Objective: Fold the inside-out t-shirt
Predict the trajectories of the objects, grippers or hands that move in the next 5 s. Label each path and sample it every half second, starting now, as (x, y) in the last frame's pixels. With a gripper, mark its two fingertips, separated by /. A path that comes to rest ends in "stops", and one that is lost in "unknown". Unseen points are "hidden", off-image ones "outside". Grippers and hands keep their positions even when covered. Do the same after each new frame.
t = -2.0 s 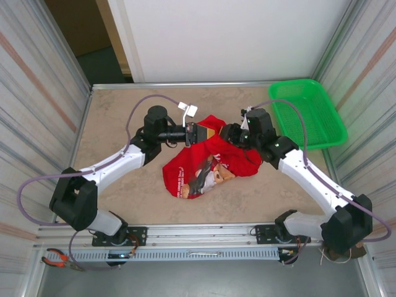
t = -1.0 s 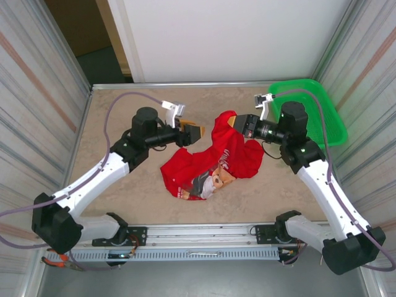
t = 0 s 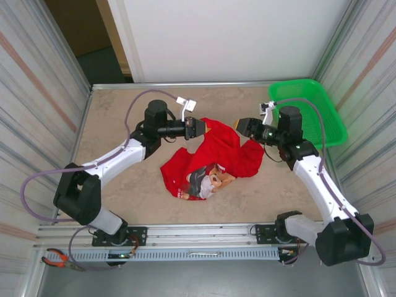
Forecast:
robot's left gripper: (212, 127)/(212, 127) (212, 130)/(212, 130) (212, 130)/(212, 130) (207, 127)/(212, 128) (204, 130)/(213, 134) (213, 134)/(223, 138) (216, 133)/(227, 138) (214, 131)/(219, 133) (218, 133)/(218, 133) (218, 136)/(219, 137) (219, 141)/(220, 142)
robot's right gripper: (234, 124)/(239, 127) (228, 128)/(234, 129) (212, 133)/(219, 132) (228, 104)/(228, 104) (231, 106)/(231, 106) (230, 109)/(230, 109) (227, 111)/(227, 111) (226, 111)/(226, 111) (227, 111)/(227, 111) (245, 119)/(245, 119) (243, 118)/(243, 119)

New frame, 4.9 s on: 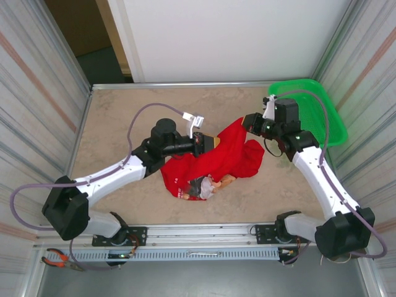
red t-shirt: (214, 161) (214, 162) (214, 162) (212, 162) (211, 163) (210, 163) (214, 159) (214, 163) (220, 157) (235, 143) (238, 141)
robot's left gripper: (219, 141)/(219, 141) (223, 142)/(233, 148) (227, 140)/(232, 143) (213, 136)/(214, 136) (213, 139)/(213, 139) (214, 139)/(214, 139) (212, 141)/(212, 141) (205, 140)/(211, 143) (180, 152)/(192, 153) (164, 171)/(179, 168) (183, 158)/(191, 156)
robot's right gripper: (243, 120)/(243, 120) (237, 117)/(237, 117) (235, 119)/(235, 119) (238, 125)/(238, 125) (236, 129)/(247, 133) (224, 135)/(229, 138) (245, 114)/(246, 114) (244, 123)/(244, 123) (253, 99)/(253, 99) (266, 69)/(266, 69) (269, 70)/(269, 70)

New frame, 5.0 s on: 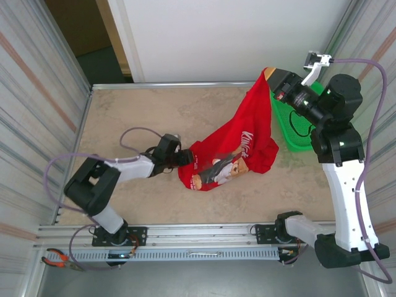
red t-shirt: (238, 141) (250, 99) (226, 99) (213, 104) (206, 118) (206, 136) (206, 142) stops
robot's left gripper: (182, 158)/(191, 156) (155, 64)/(156, 64) (138, 74)/(139, 73) (131, 41)/(131, 41) (138, 116)/(138, 116) (133, 146)/(145, 139) (133, 151)/(147, 143) (134, 154)/(145, 148) (138, 150)/(147, 145) (141, 146)/(141, 146) (134, 155)/(140, 151)
robot's right gripper: (269, 70)/(269, 70) (325, 32)/(325, 32) (317, 31)/(317, 31) outside (269, 95)/(269, 95) (272, 166)/(282, 175) (247, 157)/(260, 163) (243, 169)/(256, 174) (242, 168)/(255, 173) (241, 166)/(254, 171) (236, 174)/(249, 178)

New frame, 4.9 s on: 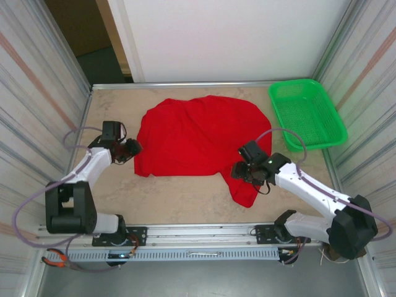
red t-shirt: (206, 142) (206, 142) (206, 142) (209, 143) (218, 151) (218, 151) (218, 151) (218, 151) (217, 148) (199, 97) (195, 84)
robot's left gripper: (135, 152)/(140, 149) (133, 149)/(140, 144) (133, 147)/(140, 142) (135, 150)/(143, 144) (151, 163)/(161, 158) (152, 170)/(161, 165) (156, 172)/(164, 168) (157, 171)/(162, 169) (156, 161)/(157, 161) (118, 48)/(118, 48) (81, 24)/(81, 24)
robot's right gripper: (236, 174)/(249, 177) (237, 176)/(249, 179) (243, 176)/(244, 176) (257, 167)/(257, 167) (273, 186)/(273, 186) (269, 183)/(269, 183) (269, 183)/(269, 183) (269, 183)/(269, 183) (269, 175)/(270, 175) (292, 71)/(292, 71) (322, 46)/(323, 47)

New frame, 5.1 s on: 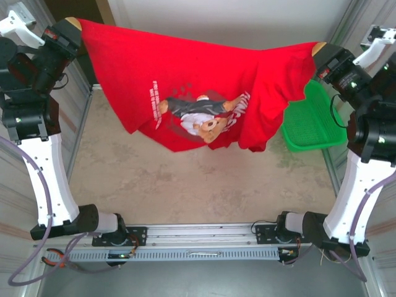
red t-shirt: (194, 83) (188, 102) (210, 46) (206, 78) (197, 88) (207, 73) (214, 119) (205, 156) (204, 157) (204, 157) (201, 152)
robot's left gripper: (76, 22)/(76, 21) (113, 49)/(114, 49) (77, 9)/(77, 9) (77, 13)/(77, 12) (114, 37)/(114, 37) (108, 26)/(108, 26) (146, 150)/(146, 149) (143, 172)/(143, 172) (130, 170)/(140, 160) (140, 137)/(149, 127) (142, 119)/(150, 110)
robot's right gripper: (319, 46)/(319, 46) (282, 44)/(282, 44) (317, 20)/(317, 20) (336, 20)/(336, 20) (283, 30)/(283, 30) (298, 23)/(298, 24) (247, 178)/(247, 178) (258, 194)/(258, 194) (262, 178)/(272, 185) (236, 130)/(246, 136) (235, 120)/(241, 126)

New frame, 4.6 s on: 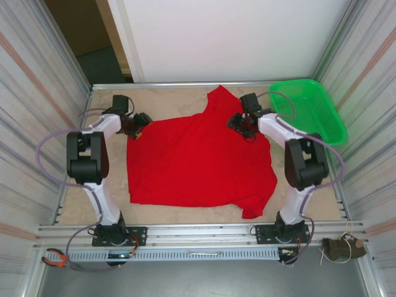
red t-shirt: (204, 157) (199, 151) (195, 144) (194, 142) stops
robot's left gripper: (142, 133)/(150, 123) (142, 113)/(150, 105) (138, 101)/(144, 91) (141, 110)/(148, 99) (155, 139)/(164, 130) (156, 142)/(164, 132) (165, 139)/(174, 131) (163, 143)/(172, 134) (162, 143)/(170, 135) (160, 142)/(168, 133) (126, 137)/(134, 126)
robot's right gripper: (231, 126)/(240, 131) (235, 115)/(242, 121) (233, 100)/(239, 107) (237, 114)/(246, 122) (225, 172)/(239, 175) (225, 186)/(226, 186) (257, 163)/(267, 170) (256, 174)/(263, 181) (258, 176)/(258, 176) (263, 179)/(270, 188) (231, 185)/(239, 187)

